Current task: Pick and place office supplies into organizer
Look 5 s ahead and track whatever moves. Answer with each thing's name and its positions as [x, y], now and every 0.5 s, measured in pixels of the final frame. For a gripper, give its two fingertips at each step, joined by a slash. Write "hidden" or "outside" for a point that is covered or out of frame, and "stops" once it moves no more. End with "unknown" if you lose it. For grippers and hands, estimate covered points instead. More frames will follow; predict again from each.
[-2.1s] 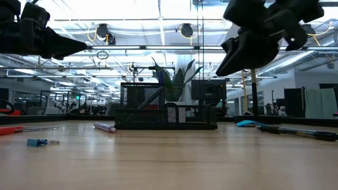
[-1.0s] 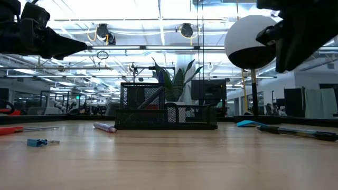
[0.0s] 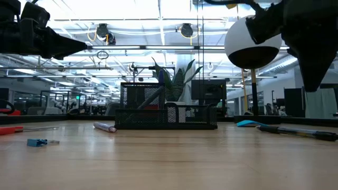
black pen: [297, 133] [297, 133] [297, 133] [297, 133] [296, 133] [294, 132] [259, 103] [215, 67] [171, 31] [167, 12] [165, 5]
robot's right gripper: [308, 89]/[308, 89] [278, 106]/[290, 105] [262, 116]/[274, 114] [268, 119]/[278, 117] [274, 137]/[283, 135] [276, 136]/[278, 136] [252, 101]/[253, 101] [197, 51]/[197, 52] [165, 18]/[165, 19] outside/[165, 1] outside

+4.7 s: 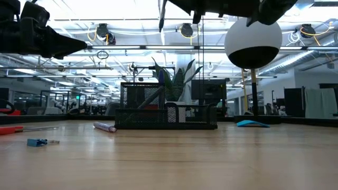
black pen: [165, 4] [165, 5] [164, 2] [163, 1] [164, 2] [164, 3] [164, 3] [164, 3] [163, 3] [160, 2] [157, 8]
robot's left gripper: [87, 45]/[86, 44] [85, 29]/[84, 26] [85, 13]/[83, 8] [126, 22]/[125, 13] [147, 22]/[146, 15] [150, 13]/[148, 3] [162, 17]/[162, 7] [171, 22]/[172, 13] [171, 24]/[171, 22] [166, 17]/[166, 16] [160, 12]/[160, 9]

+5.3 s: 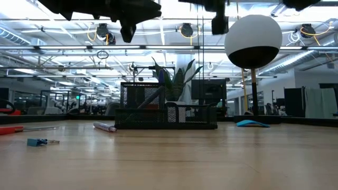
black pen: [156, 9] [156, 9] [160, 11] [162, 12] [164, 12] [165, 12] [166, 11] [167, 9] [163, 11] [156, 21] [152, 36]
robot's left gripper: [159, 11]/[159, 8] [160, 10]/[159, 7] [164, 12]/[163, 8] [168, 16]/[168, 12] [168, 13]/[168, 9] [168, 12]/[168, 9] [168, 12]/[168, 9] [169, 15]/[168, 9] [149, 6]/outside outside [113, 16]/[114, 13]
robot's right gripper: [180, 2]/outside [170, 7]/outside outside [163, 3]/outside [161, 11]/[158, 1] [157, 10]/outside [155, 10]/[155, 7] [161, 11]/[161, 9] [161, 11]/[162, 10] [150, 16]/[150, 17] [144, 40]/[144, 40]

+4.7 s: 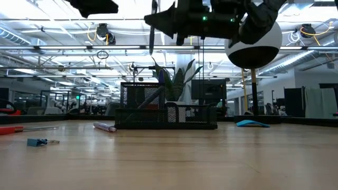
black pen: [153, 26] [151, 42] [150, 50] [147, 83] [145, 103] stops
robot's left gripper: [117, 10]/[117, 7] [112, 24]/[113, 22] [114, 23]/[115, 20] [114, 23]/[115, 20] [115, 23]/[115, 19] [115, 22]/[115, 19] [112, 27]/[109, 24] [100, 51]/[94, 49] [110, 77]/[103, 78] [97, 100]/[87, 102] [99, 100]/[89, 103]
robot's right gripper: [147, 22]/[148, 23] [144, 41]/[144, 42] [144, 43]/[145, 44] [144, 42]/[145, 44] [148, 31]/[149, 33] [172, 14]/[171, 16] [174, 12]/[173, 14] [173, 15]/[173, 17] stops

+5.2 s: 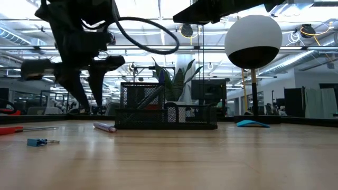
light purple pen: [105, 127] [106, 127] [111, 127] [116, 127] [112, 127] [107, 127] [98, 128] [94, 128] [91, 129] [93, 129] [95, 107]
blue pen: [161, 97] [163, 97] [166, 97] [167, 97] [167, 97] [167, 97] [163, 99] [149, 105] stops
robot's left gripper: [102, 106]/[91, 109] [108, 128]/[99, 132] [101, 131]/[99, 132] [96, 133]/[95, 133] [94, 133]/[85, 135] [89, 134]/[85, 135] [81, 136]/[72, 138] [77, 137]/[69, 139] [72, 138]/[63, 139] [66, 139]/[64, 139] [67, 129]/[65, 129]

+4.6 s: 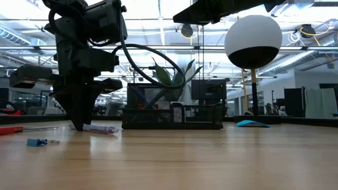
light purple pen: [94, 129] [96, 102] [97, 75] [106, 40] hidden [132, 2] [135, 1] [140, 1] [148, 1] [151, 1] [152, 1]
robot's left gripper: [66, 139]/[64, 139] [60, 124]/[58, 124] [74, 89]/[71, 89] [100, 51]/[98, 51] outside outside outside outside outside outside outside
robot's right gripper: [174, 18]/[174, 19] [173, 14]/[173, 15] [171, 7]/[171, 9] [170, 1]/[170, 3] outside outside outside outside outside outside outside

